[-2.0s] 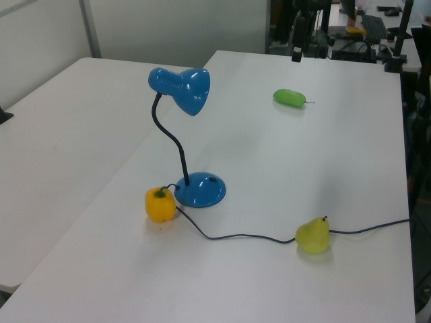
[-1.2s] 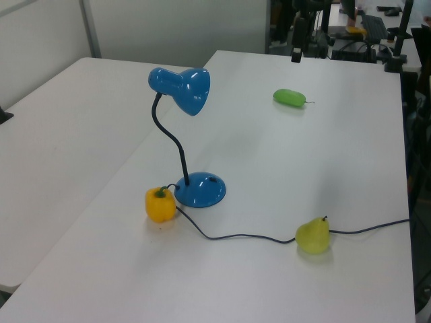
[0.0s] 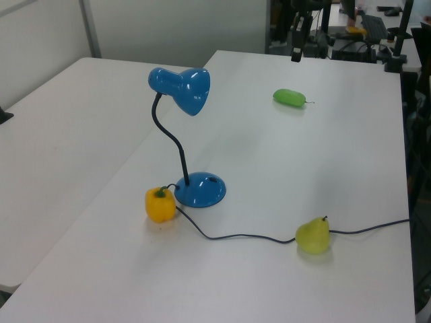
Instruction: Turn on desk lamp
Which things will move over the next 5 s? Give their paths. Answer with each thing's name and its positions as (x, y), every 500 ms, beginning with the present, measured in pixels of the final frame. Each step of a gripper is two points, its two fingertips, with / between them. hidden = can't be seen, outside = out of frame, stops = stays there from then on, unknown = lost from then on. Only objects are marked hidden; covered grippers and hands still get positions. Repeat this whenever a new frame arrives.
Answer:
gripper: (295, 61)/(295, 61) (295, 77)/(295, 78) (285, 119)/(285, 119) (269, 147)/(269, 147) (247, 159)/(247, 160) (230, 164)/(230, 164) (213, 166)/(213, 166) (211, 172)/(211, 172) (211, 178)/(211, 179) stops

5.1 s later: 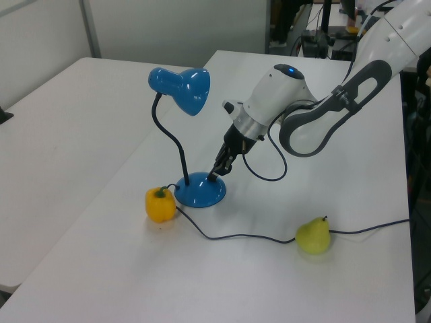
gripper: (211, 179)/(210, 179) (210, 179)/(210, 179) (210, 179)/(210, 179) (210, 179)/(210, 180) (210, 180)/(210, 180) (210, 179)/(210, 180) (210, 179)/(210, 179) (210, 179)/(210, 179) (213, 179)/(213, 179) (260, 182)/(260, 186) (308, 115)/(309, 131)

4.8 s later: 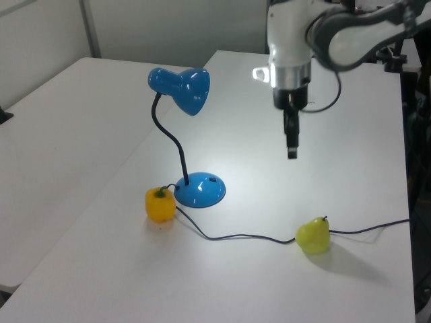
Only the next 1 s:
gripper: (291, 144)/(292, 157) (322, 62)/(311, 73) (310, 40)/(302, 50)

